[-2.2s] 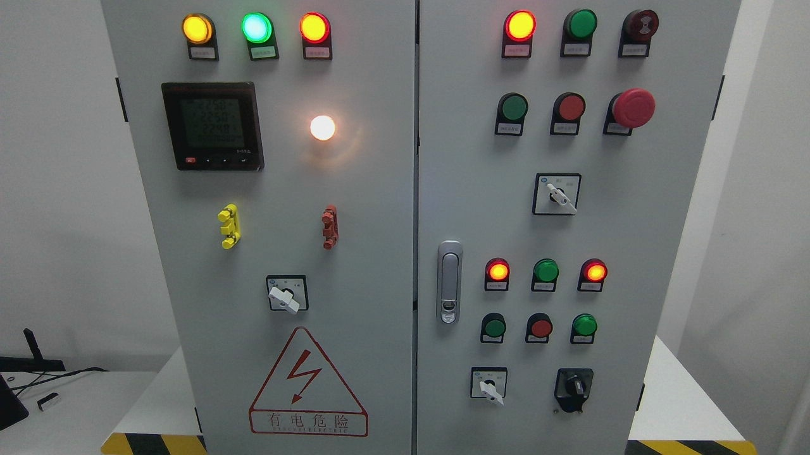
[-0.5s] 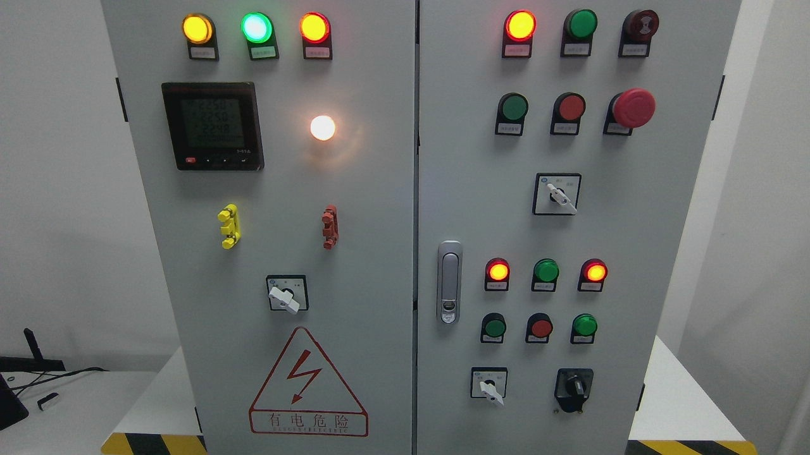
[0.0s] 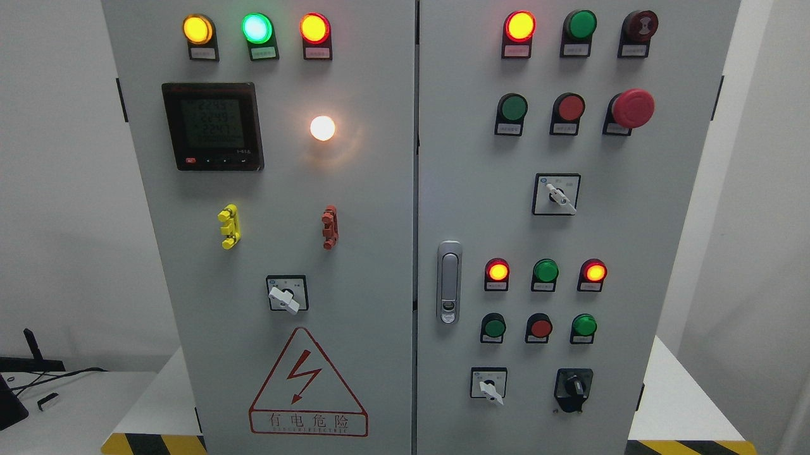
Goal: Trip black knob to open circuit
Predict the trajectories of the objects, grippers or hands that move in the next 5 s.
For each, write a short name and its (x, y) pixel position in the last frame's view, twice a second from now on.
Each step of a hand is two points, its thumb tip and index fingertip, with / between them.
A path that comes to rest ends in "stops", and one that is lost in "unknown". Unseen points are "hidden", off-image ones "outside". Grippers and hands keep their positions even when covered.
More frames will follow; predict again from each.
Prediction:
right robot hand: outside outside outside outside outside outside (643, 428)/(654, 423) (629, 424)/(640, 419) (605, 418)/(616, 412) (587, 411)/(597, 406) (581, 409)/(590, 403)

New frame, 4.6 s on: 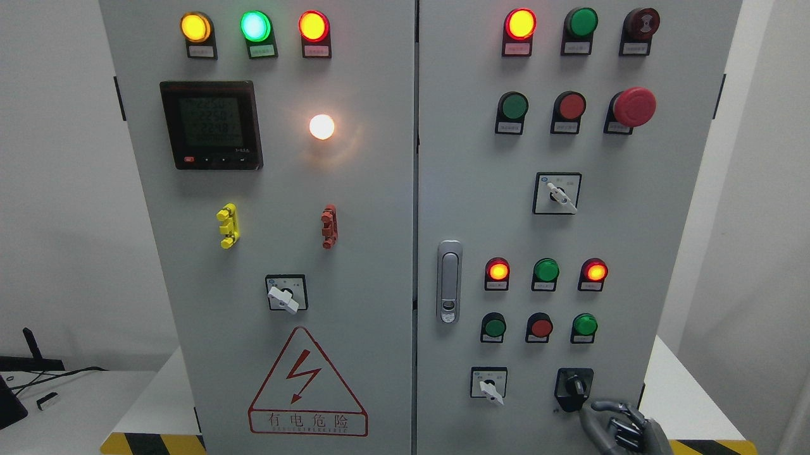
right robot hand: (585, 409)/(595, 406) (580, 408)/(589, 402) (575, 409)/(586, 403) (572, 408)/(584, 402) (570, 407)/(583, 401) (565, 406)/(579, 401) (557, 408)/(574, 401) (552, 408)/(570, 401) stops

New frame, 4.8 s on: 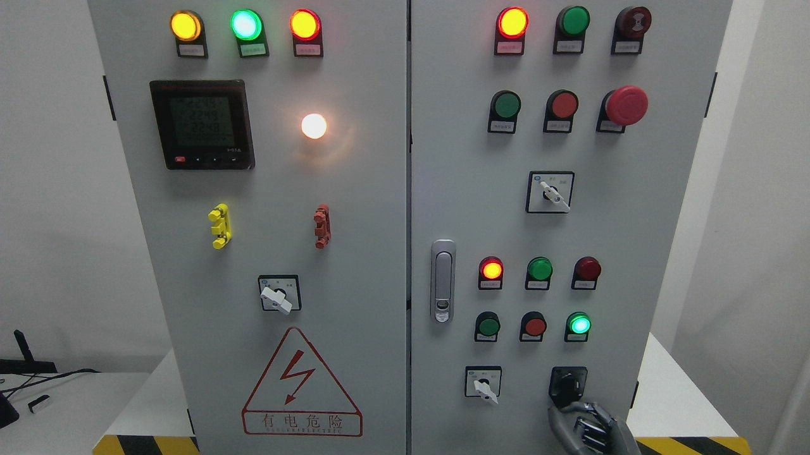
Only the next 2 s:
right robot hand: (553, 408)/(566, 407) (560, 412)/(573, 409) (571, 421)/(583, 416) (588, 436)/(599, 433) outside

